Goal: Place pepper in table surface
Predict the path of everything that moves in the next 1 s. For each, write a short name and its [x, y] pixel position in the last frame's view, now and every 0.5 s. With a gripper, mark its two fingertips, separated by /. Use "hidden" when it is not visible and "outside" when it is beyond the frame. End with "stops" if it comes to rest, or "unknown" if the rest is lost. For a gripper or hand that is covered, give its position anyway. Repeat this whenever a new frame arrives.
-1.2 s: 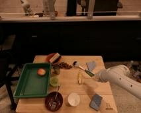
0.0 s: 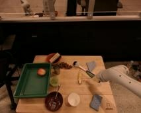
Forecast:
green pepper: [91, 75] [91, 75] [94, 81]
robot's right gripper: [92, 80]/[96, 74] [90, 82]/[98, 72] [90, 82]/[98, 72]

